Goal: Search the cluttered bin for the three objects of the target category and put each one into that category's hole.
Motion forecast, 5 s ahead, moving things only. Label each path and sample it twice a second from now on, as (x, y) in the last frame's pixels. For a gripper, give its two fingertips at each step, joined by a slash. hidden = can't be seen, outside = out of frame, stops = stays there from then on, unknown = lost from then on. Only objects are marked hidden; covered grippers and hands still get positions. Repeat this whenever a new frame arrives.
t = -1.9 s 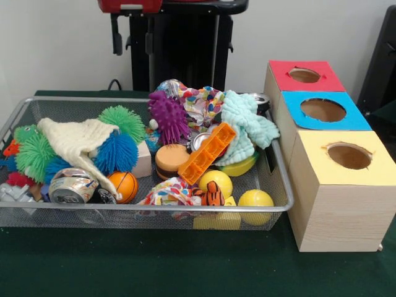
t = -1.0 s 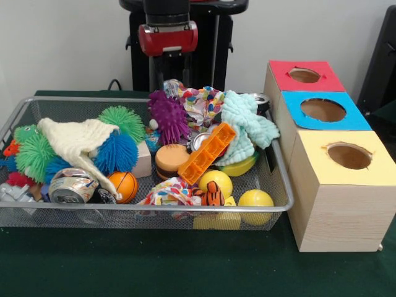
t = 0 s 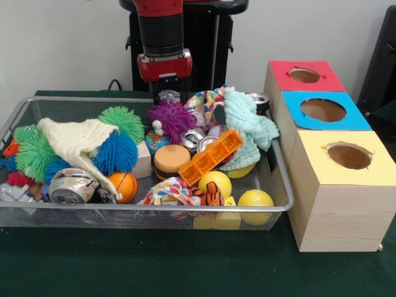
purple spiky toy: (171, 121) (172, 120) (170, 120) (169, 115) (175, 105) (194, 98) (218, 91) (224, 90) (216, 91) (202, 87) (185, 100)
polka-dot wrapping paper: (202, 107) (196, 104) (192, 99) (193, 89) (202, 75) (225, 69) (252, 68) (256, 67) (248, 69) (234, 65) (224, 82)
crushed clear plastic bottle: (168, 102) (162, 109) (158, 109) (157, 101) (160, 89) (163, 87) (153, 105) stops
gripper: (179, 108)/(160, 111) (171, 113)/(159, 115) (164, 114)/(164, 114) (157, 102)/(157, 102) (173, 81)/(173, 81) (195, 72)/(195, 72) (221, 66)/(221, 66) (226, 64)/(226, 64) (216, 69)/(216, 69) (199, 63)/(199, 63) (203, 57)/(182, 58)

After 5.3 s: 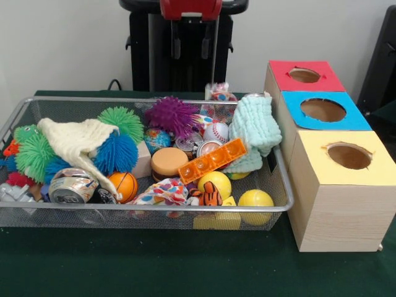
gripper: (199, 57)/(178, 58) (182, 53)/(159, 52) (105, 32)/(82, 29) (89, 31)/(66, 28) (122, 36)/(99, 35) (167, 41)/(146, 41) (200, 50)/(181, 52) (219, 59)/(202, 62) (221, 61)/(204, 64) (224, 65)/(209, 68) (225, 67)/(209, 69)

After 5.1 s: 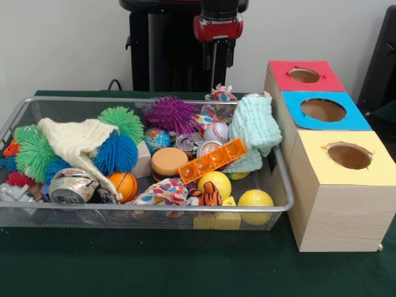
polka-dot wrapping paper: (220, 102) (220, 102) (220, 102) (220, 102) (220, 102) (221, 103) (223, 104) (224, 106) (220, 101) (213, 88) (199, 59)
gripper: (224, 67)/(208, 69) (224, 68)/(207, 70) (227, 75)/(210, 76) (225, 85)/(208, 86) (224, 89)/(207, 90) (226, 95)/(210, 97) (235, 103)/(219, 105) (228, 105)/(228, 105) (228, 105)/(228, 105) (217, 85)/(217, 85) (201, 43)/(201, 43)

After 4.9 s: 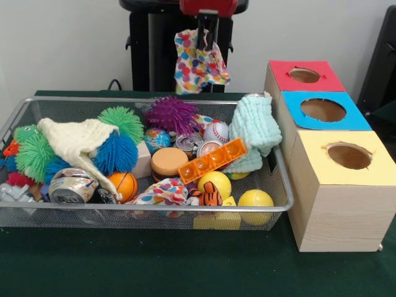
polka-dot wrapping paper: (199, 63) (194, 29) (200, 25) (202, 44) (203, 66) (194, 125) (193, 132) stops
gripper: (201, 46)/(201, 46) (197, 6)/(197, 6) (204, 2)/(204, 2) (206, 23)/(206, 23) (206, 47)/(204, 47) (218, 54)/(193, 54) (215, 51)/(190, 51) (181, 30)/(156, 29) (135, 31)/(111, 28) (124, 48)/(102, 46) (143, 71)/(124, 71)

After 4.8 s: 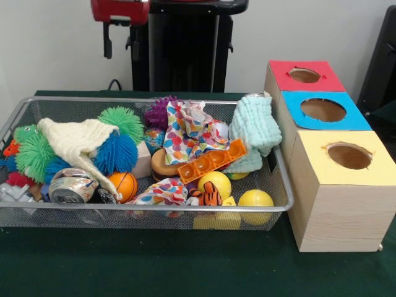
crushed clear plastic bottle: (153, 105) (153, 105) (153, 105) (153, 105) (153, 105) (152, 107) (147, 109) stops
gripper: (132, 61)/(111, 60) (156, 78)/(138, 80) (167, 81)/(150, 84) (172, 84)/(155, 87) (175, 91)/(159, 95) (170, 100)/(154, 103) (159, 99)/(142, 102) (150, 97)/(132, 99) (153, 97)/(136, 100) (164, 98)/(147, 101) (164, 98)/(147, 101)

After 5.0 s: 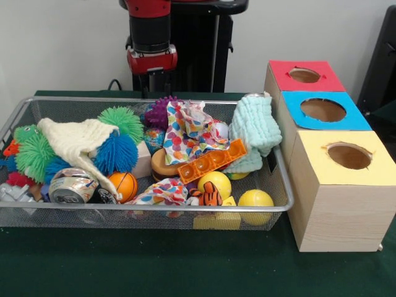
crushed clear plastic bottle: (144, 110) (143, 110) (142, 111) (140, 110) (138, 109) (134, 107) (134, 107) (134, 107) (133, 107) (131, 108) (129, 108)
gripper: (164, 98)/(147, 101) (158, 103)/(141, 106) (157, 107)/(139, 110) (162, 109)/(145, 112) (176, 111)/(160, 115) (174, 110)/(158, 114) (165, 112)/(165, 112) (159, 112)/(159, 112) (159, 110)/(142, 112) (153, 109)/(135, 112) (144, 110)/(126, 112)

